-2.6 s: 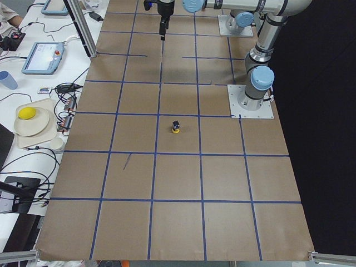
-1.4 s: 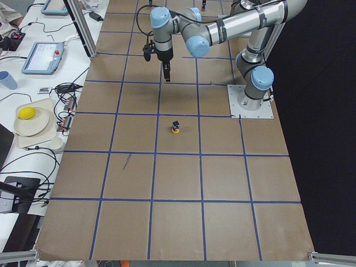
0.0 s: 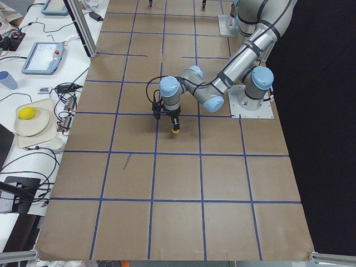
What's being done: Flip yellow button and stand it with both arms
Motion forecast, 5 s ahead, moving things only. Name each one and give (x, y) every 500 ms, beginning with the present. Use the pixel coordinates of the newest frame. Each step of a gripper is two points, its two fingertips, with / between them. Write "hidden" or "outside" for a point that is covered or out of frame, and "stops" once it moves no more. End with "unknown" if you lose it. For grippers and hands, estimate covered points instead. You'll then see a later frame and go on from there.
yellow push button with black body: (176, 127) (175, 125) (175, 124) (174, 118) (169, 80) (164, 43) hidden hidden hidden hidden hidden
black robot gripper: (176, 129)/(176, 123) (176, 127)/(175, 123) (175, 125)/(175, 122) (174, 118)/(174, 115) (170, 80)/(168, 79) (166, 42)/(162, 42) outside outside outside outside outside

